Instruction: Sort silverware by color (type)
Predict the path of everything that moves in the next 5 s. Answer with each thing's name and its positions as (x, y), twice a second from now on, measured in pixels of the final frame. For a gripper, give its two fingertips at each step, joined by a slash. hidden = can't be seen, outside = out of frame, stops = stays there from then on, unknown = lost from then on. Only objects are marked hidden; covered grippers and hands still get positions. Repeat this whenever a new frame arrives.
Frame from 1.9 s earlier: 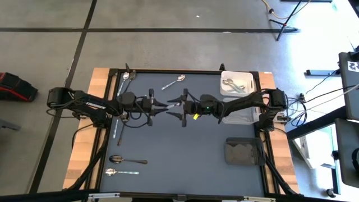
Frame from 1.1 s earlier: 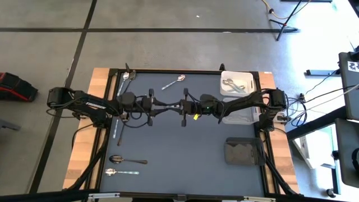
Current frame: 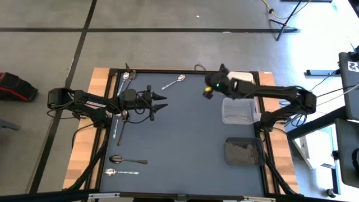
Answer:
silver spoon: (174, 82) (174, 82) (174, 82) (174, 82) (174, 82) (174, 82) (174, 82) (174, 82) (174, 82) (175, 83) (176, 89)
robot's left gripper: (167, 98)/(168, 104) (167, 98)/(168, 104) (167, 98)/(168, 104) (167, 98)/(168, 104) (165, 93)/(167, 98) (164, 93)/(166, 98) (169, 87)/(171, 91) (169, 83)/(172, 87) (169, 85)/(170, 88) (170, 86)/(170, 87) (173, 91)/(173, 92)
robot's right gripper: (207, 79)/(207, 78) (229, 78)/(230, 78) (239, 81)/(239, 81) (238, 82)/(241, 80) (235, 80)/(240, 77) (208, 81)/(212, 77) (202, 89)/(204, 83) (201, 90)/(204, 85) stops

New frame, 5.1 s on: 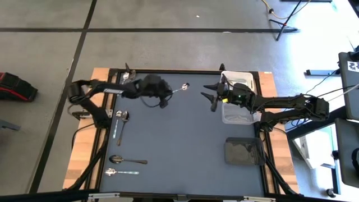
silver spoon: (177, 90) (172, 103) (173, 104) (174, 105) (176, 106) hidden hidden hidden (238, 114) stops
robot's left gripper: (173, 92)/(173, 93) (171, 103)/(171, 105) (172, 106)/(172, 107) (172, 107)/(172, 109) (170, 107)/(170, 111) (163, 100)/(165, 105) (163, 100)/(164, 105) (163, 101)/(164, 106) (163, 101)/(164, 106) (161, 99)/(163, 106) (139, 108)/(142, 115)
robot's right gripper: (201, 93)/(203, 87) (194, 100)/(195, 92) (174, 111)/(173, 99) (171, 107)/(171, 104) (172, 105)/(172, 105) (186, 96)/(186, 96) (211, 91)/(211, 91) (233, 105)/(233, 105) (236, 109)/(236, 108) (233, 109)/(237, 103) (196, 103)/(199, 95)

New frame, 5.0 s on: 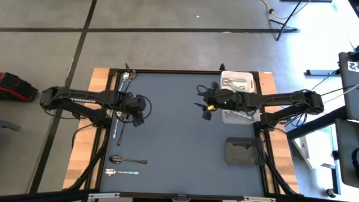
robot's left gripper: (139, 108)/(142, 115) (131, 119)/(134, 126) (124, 116)/(128, 121) (123, 118)/(126, 124) (121, 118)/(124, 124) (120, 113)/(124, 119) (114, 109)/(118, 116) (115, 111)/(118, 117) (114, 110)/(117, 116) (114, 110)/(117, 114) (115, 111)/(116, 112)
robot's right gripper: (196, 103)/(199, 95) (184, 109)/(185, 100) stops

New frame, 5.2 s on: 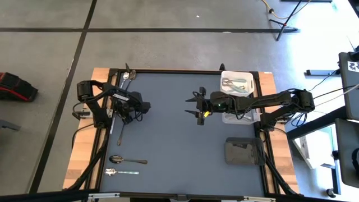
robot's left gripper: (116, 111)/(116, 112) (117, 110)/(118, 112) (121, 107)/(122, 109) (124, 105)/(125, 107) (126, 106)/(129, 110) (126, 105)/(128, 109) (124, 107)/(126, 109) (124, 108)/(124, 108) (127, 92)/(129, 96) (124, 82)/(127, 85) (122, 82)/(126, 85)

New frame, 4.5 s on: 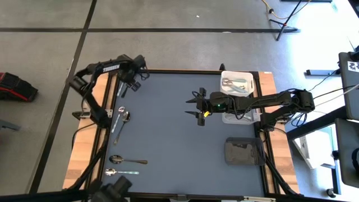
silver spoon: (123, 84) (123, 84) (123, 84) (123, 84) (125, 86) (125, 86) (125, 86) (124, 85) (124, 82) (134, 77) (157, 86)
robot's left gripper: (124, 82)/(127, 85) (122, 82)/(126, 85) (121, 82)/(124, 85) (123, 86)/(123, 86) (125, 85)/(125, 86) (124, 85)/(126, 87) (123, 85)/(125, 87) (123, 86)/(125, 88) (123, 87)/(123, 87) (130, 74)/(131, 75) (166, 82)/(167, 83)

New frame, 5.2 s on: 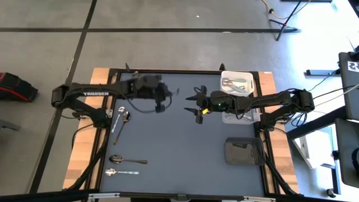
silver spoon: (168, 94) (165, 109) (163, 111) (163, 111) (183, 101) (213, 97) (228, 101) (235, 108) (238, 112) stops
robot's left gripper: (172, 94)/(172, 94) (173, 112)/(173, 113) (172, 110)/(172, 111) (172, 110)/(172, 111) (168, 111)/(168, 115) (164, 116)/(164, 120) (164, 116)/(164, 120) (164, 116)/(164, 120) (165, 115)/(165, 119) (164, 112)/(164, 120) (150, 114)/(152, 121)
robot's right gripper: (184, 108)/(186, 100) (178, 111)/(179, 102) (170, 113)/(171, 104) (170, 110)/(170, 109) (177, 103)/(177, 103) (213, 95)/(213, 95) (226, 102)/(226, 102) (234, 107)/(234, 107) (233, 108)/(236, 105) (209, 97)/(212, 92) (192, 106)/(194, 100)

